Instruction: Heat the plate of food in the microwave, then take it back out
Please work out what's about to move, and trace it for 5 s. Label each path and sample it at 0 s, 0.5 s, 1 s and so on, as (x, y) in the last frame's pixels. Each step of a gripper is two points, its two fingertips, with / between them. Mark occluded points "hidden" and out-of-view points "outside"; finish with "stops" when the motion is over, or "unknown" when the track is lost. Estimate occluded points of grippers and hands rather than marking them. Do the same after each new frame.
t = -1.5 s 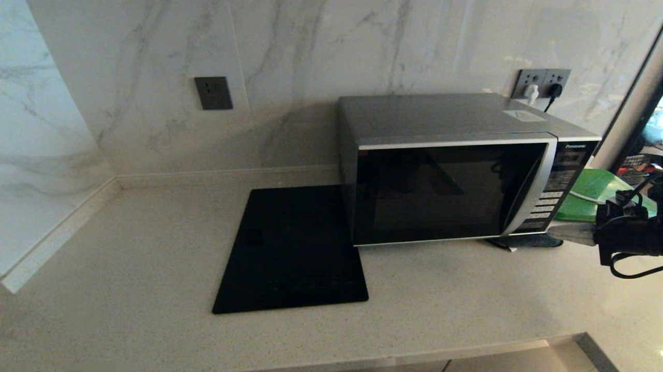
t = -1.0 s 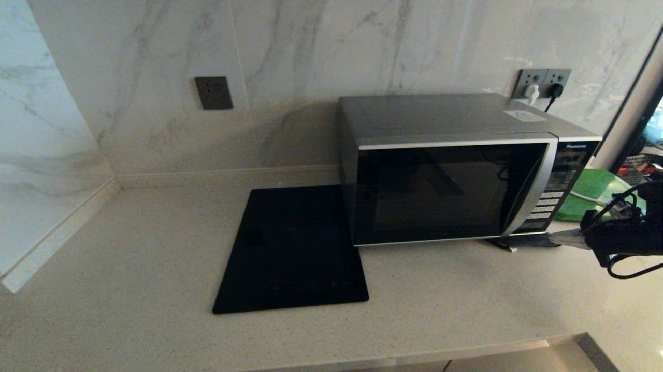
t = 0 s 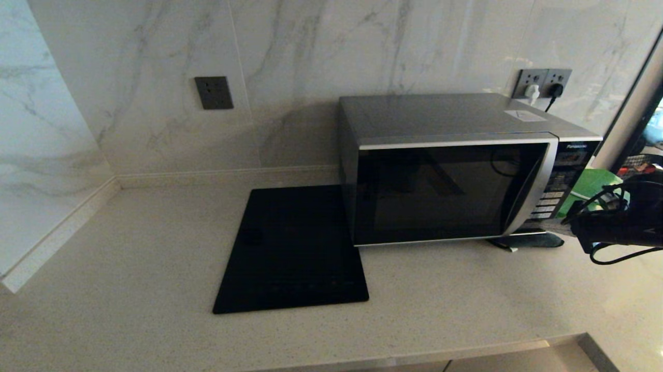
robot's right gripper: (540, 227)/(541, 228) (534, 229)/(534, 230) (533, 228)/(533, 229) (532, 225)/(532, 226) (530, 225)/(531, 226) (540, 222)/(540, 223) (589, 225)/(590, 226) outside outside outside outside

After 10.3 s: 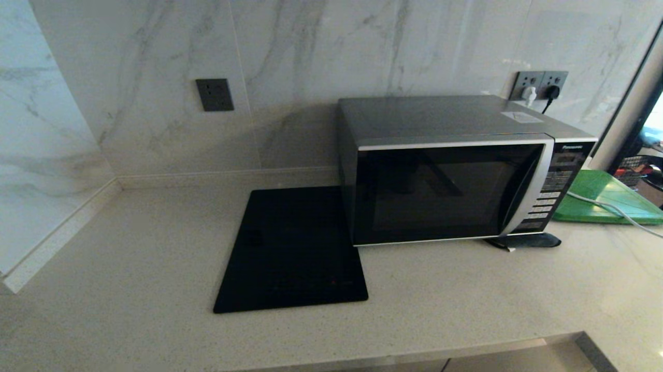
robot's right gripper: outside outside outside outside outside outside (654, 195)/(656, 196) (621, 188)/(623, 189) (580, 194)/(607, 207) (555, 195)/(602, 221) (524, 186)/(571, 212)

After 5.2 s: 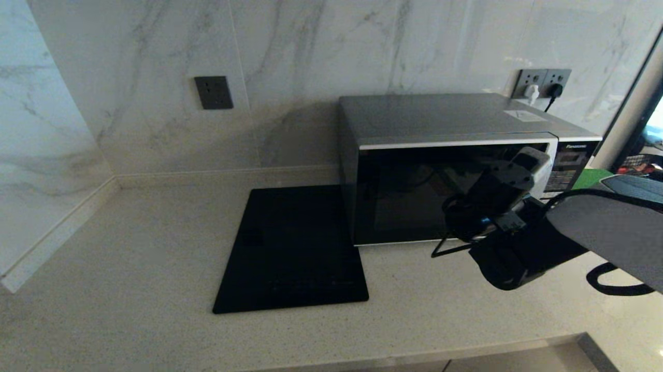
robot's right gripper: (520, 184)/(565, 209) (515, 186)/(556, 211) (525, 190)/(566, 215) (530, 190)/(570, 215) (536, 195)/(560, 210) (539, 198)/(550, 205) (539, 202)/(546, 206) (530, 196)/(556, 211) (518, 191)/(558, 213) (538, 159)/(601, 181) outside

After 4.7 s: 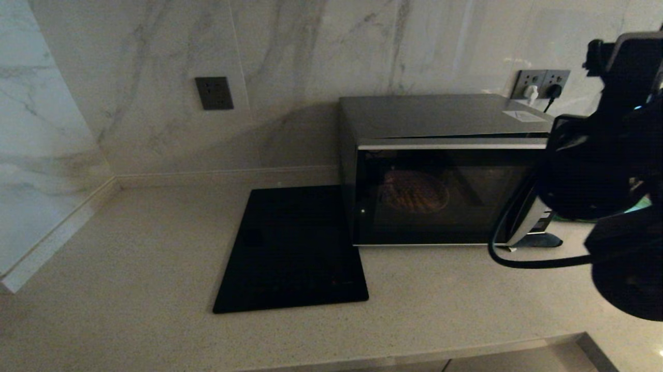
robot's right gripper: (588, 131)/(656, 140) outside outside outside (656, 67)/(658, 65) (633, 114)/(635, 114) (595, 103)/(597, 104) (551, 134)/(553, 134) (549, 130)/(550, 130) (546, 135)/(548, 135) (548, 140)/(550, 140)

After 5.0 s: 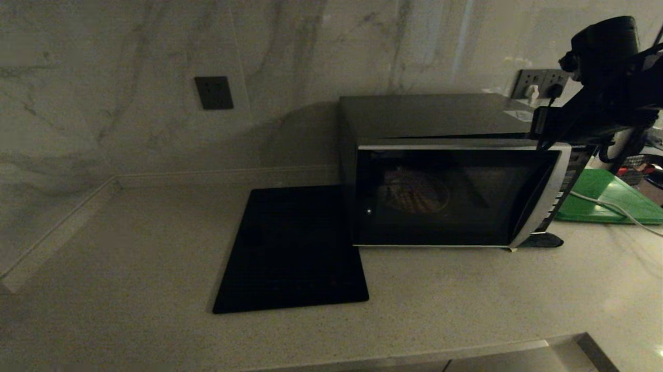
microwave door with silver handle: (454, 195) (463, 204) (480, 224) (476, 241) (472, 259) (468, 275) (464, 276) (460, 277) stops
robot's right gripper: (548, 140)/(550, 140) (568, 161)/(569, 161) (584, 175)/(586, 175) (600, 181)/(602, 181) (654, 219)/(656, 219) (607, 209)/(609, 209) (503, 227)/(505, 227) (452, 240)/(454, 240) (436, 164)/(437, 164) (476, 177)/(477, 177) (477, 200)/(479, 200)

